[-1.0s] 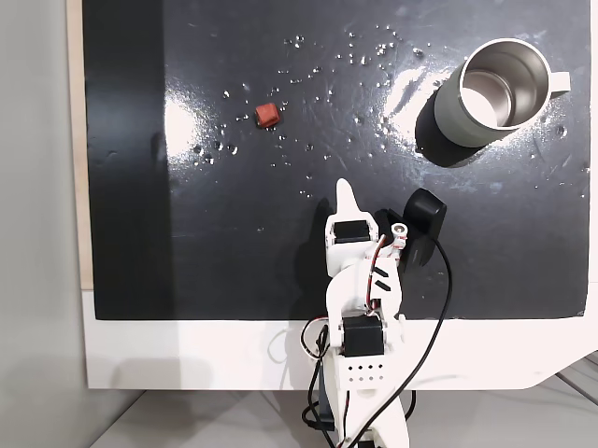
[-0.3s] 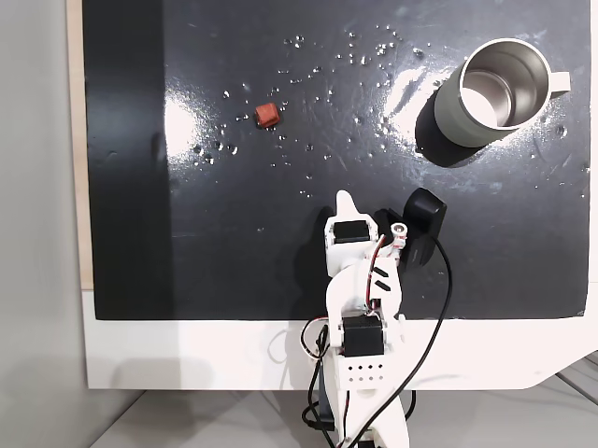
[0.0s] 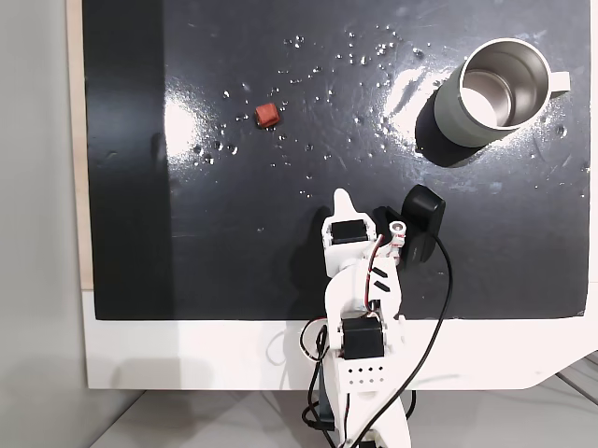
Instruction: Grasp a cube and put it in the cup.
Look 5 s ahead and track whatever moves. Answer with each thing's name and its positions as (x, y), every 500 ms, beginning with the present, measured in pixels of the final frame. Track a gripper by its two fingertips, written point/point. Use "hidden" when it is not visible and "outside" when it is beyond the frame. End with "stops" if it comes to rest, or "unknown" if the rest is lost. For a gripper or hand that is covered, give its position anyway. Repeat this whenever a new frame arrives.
gripper: (343, 191)/(343, 191) (333, 134)/(333, 134) (309, 102)/(309, 102) (272, 102)/(272, 102) (264, 111)/(264, 110) (267, 118)/(261, 86) (270, 124)/(264, 94) (273, 126)/(268, 101) (273, 126)/(271, 117) (271, 122)/(269, 114) (259, 91)/(258, 80)

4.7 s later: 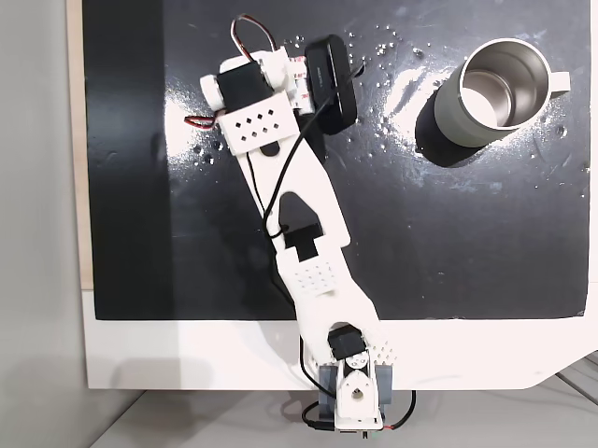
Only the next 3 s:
small red cube: hidden hidden hidden (502, 70) (517, 82) (493, 96) (478, 105)
gripper: (263, 105)/(261, 96) (268, 89)/(266, 78) (389, 65)/(393, 54) (522, 81)/(529, 71) (528, 89)/(535, 79) (527, 89)/(558, 42) (521, 90)/(549, 46)

